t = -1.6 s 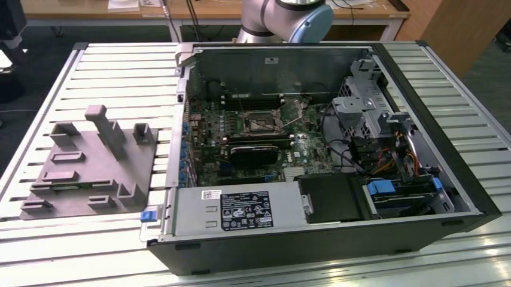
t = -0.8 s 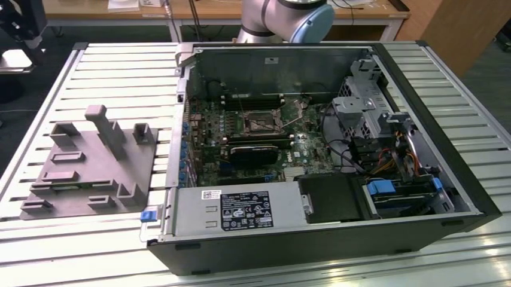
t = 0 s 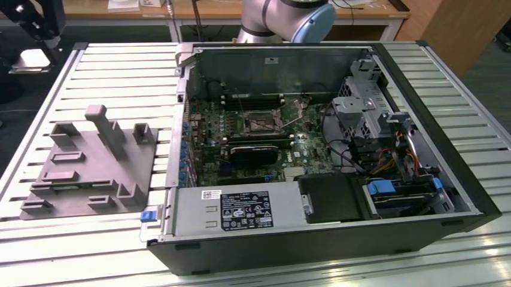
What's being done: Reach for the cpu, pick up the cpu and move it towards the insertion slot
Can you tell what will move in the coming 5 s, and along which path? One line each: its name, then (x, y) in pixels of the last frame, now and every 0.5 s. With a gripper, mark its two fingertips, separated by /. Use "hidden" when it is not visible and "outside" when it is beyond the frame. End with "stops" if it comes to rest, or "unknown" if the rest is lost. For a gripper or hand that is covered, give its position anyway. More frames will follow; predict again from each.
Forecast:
silver square CPU: (31, 61) (42, 60) (54, 60) (65, 59) (77, 59) (88, 59) (100, 58) (112, 58) (124, 58) (136, 57) (147, 57)
gripper: (64, 63)/(28, 64) (74, 63)/(38, 63) (84, 63)/(49, 63) (95, 62)/(60, 63) (106, 62)/(71, 63) (117, 62)/(83, 62) (128, 62)/(94, 62) (140, 61)/(106, 62) (151, 61)/(118, 62) (162, 61)/(129, 61) (173, 61)/(140, 61)

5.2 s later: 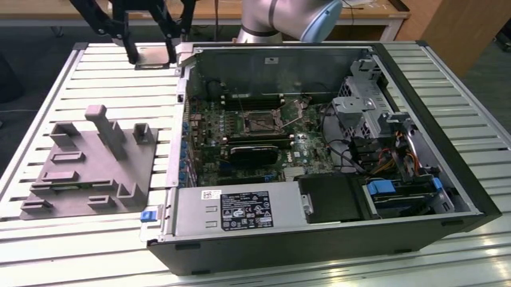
silver square CPU: (152, 57) (165, 56) (178, 56) (192, 55) (205, 55) (215, 57) (225, 59) (234, 61) (240, 62) (244, 64) (248, 65)
gripper: (177, 61)/(145, 61) (189, 60)/(157, 61) (200, 60)/(169, 60) (213, 60)/(182, 60) (227, 59)/(196, 60) (239, 59)/(208, 60) (247, 62)/(216, 62) (254, 65)/(224, 65) (258, 66)/(230, 67) (261, 67)/(233, 67) (263, 68)/(237, 68)

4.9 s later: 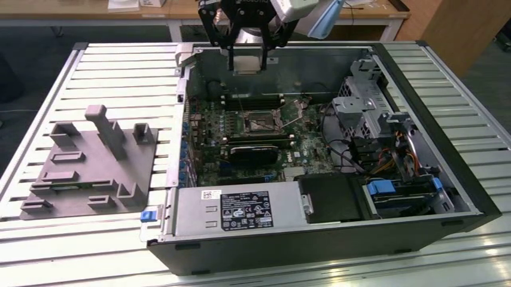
silver square CPU: (247, 65) (251, 66) (255, 67) (259, 68) (263, 69) (265, 70) (266, 72) (267, 74) (268, 78) (270, 82) (272, 85)
gripper: (263, 68)/(236, 68) (266, 69)/(240, 69) (269, 70)/(244, 70) (274, 72)/(249, 71) (278, 73)/(254, 72) (280, 74)/(256, 73) (280, 75)/(257, 75) (280, 77)/(257, 77) (280, 81)/(257, 81) (281, 84)/(258, 84) (285, 87)/(263, 88)

